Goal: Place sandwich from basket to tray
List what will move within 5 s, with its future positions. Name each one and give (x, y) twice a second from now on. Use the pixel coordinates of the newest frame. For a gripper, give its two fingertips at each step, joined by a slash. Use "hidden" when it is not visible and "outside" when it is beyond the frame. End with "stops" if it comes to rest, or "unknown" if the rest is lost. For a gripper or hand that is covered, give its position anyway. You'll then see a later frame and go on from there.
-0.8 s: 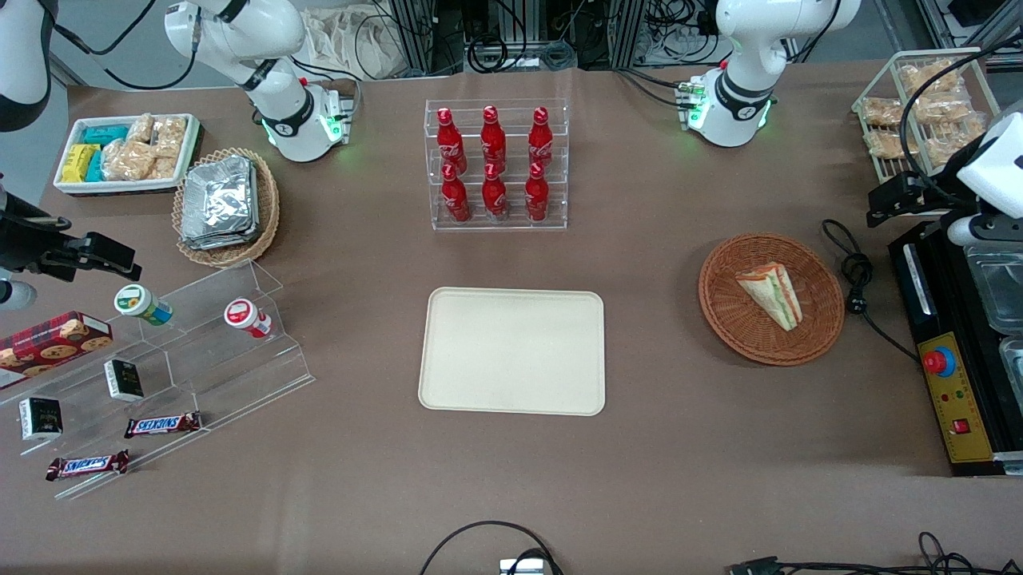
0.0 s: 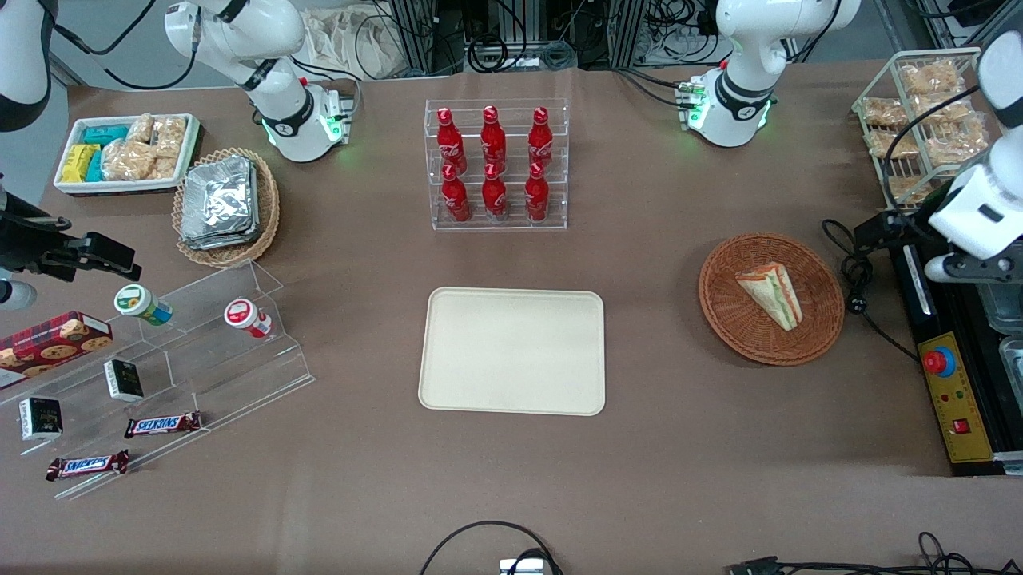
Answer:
wrapped triangular sandwich: (772, 294) (772, 294) (772, 294) (772, 294) (772, 294) (772, 294) (771, 296) (768, 297) (750, 296) (718, 298) (672, 315)
gripper: (857, 254)/(920, 254) (818, 275)/(868, 266) (795, 279)/(838, 267) (781, 282)/(821, 268) (776, 289)/(813, 273) (766, 297)/(800, 279) (754, 299)/(788, 282) (760, 295)/(772, 289) (750, 284)/(762, 281) (710, 279)/(724, 279) (661, 287)/(674, 288)

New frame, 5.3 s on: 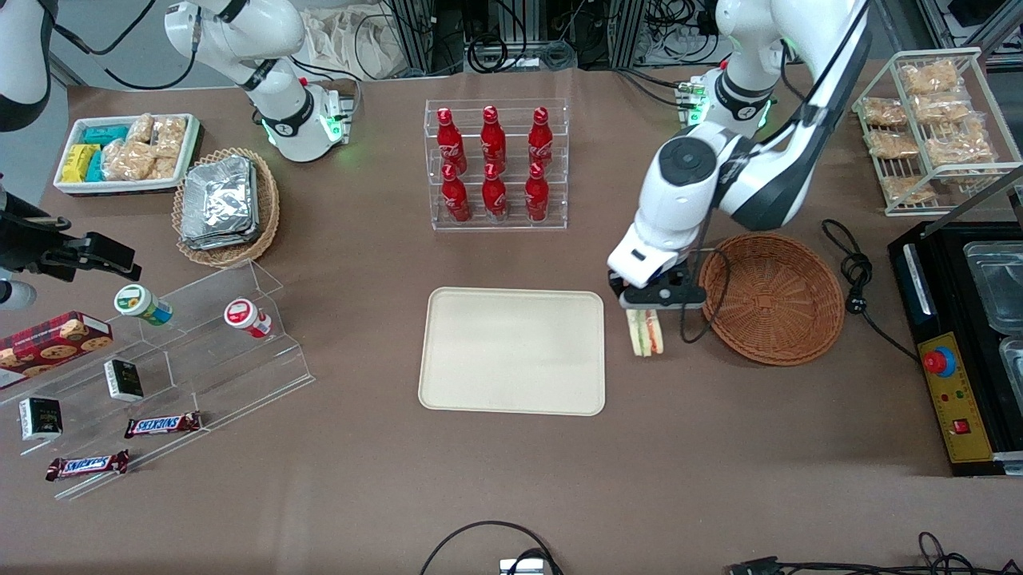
wrapped triangular sandwich: (644, 326) (591, 346) (567, 352) stops
gripper: (634, 305)/(647, 304) (571, 325)/(584, 324) (557, 334)/(569, 334) (553, 339)/(567, 340) (555, 341)/(571, 342) (547, 341)/(580, 342) (549, 355)/(589, 353) (561, 368)/(605, 359) (586, 373)/(637, 358) (631, 375)/(683, 354) (711, 375)/(766, 353)

